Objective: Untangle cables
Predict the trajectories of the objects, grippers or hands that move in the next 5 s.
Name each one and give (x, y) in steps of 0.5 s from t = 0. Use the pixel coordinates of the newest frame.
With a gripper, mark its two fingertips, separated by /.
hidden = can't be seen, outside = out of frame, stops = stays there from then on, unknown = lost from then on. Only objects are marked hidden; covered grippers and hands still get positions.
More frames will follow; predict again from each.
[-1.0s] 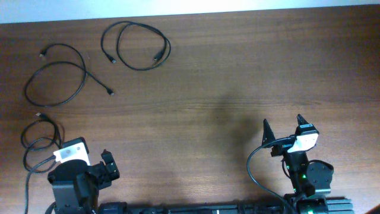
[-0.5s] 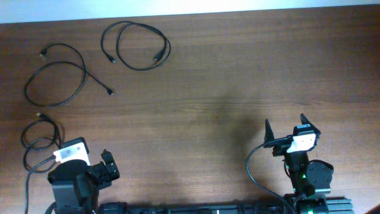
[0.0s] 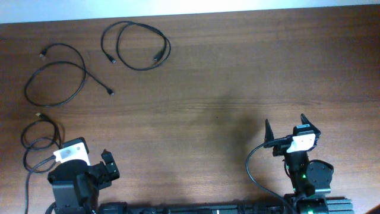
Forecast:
robot's left gripper: (70, 163)/(106, 151) (70, 163)/(106, 151) (70, 163)/(106, 151) (73, 137)/(109, 127) (102, 123)/(136, 125) (98, 118)/(135, 125) (98, 129)/(136, 137) (111, 129)/(146, 139) (110, 121)/(143, 127) (111, 125)/(142, 127) (110, 125)/(142, 128)

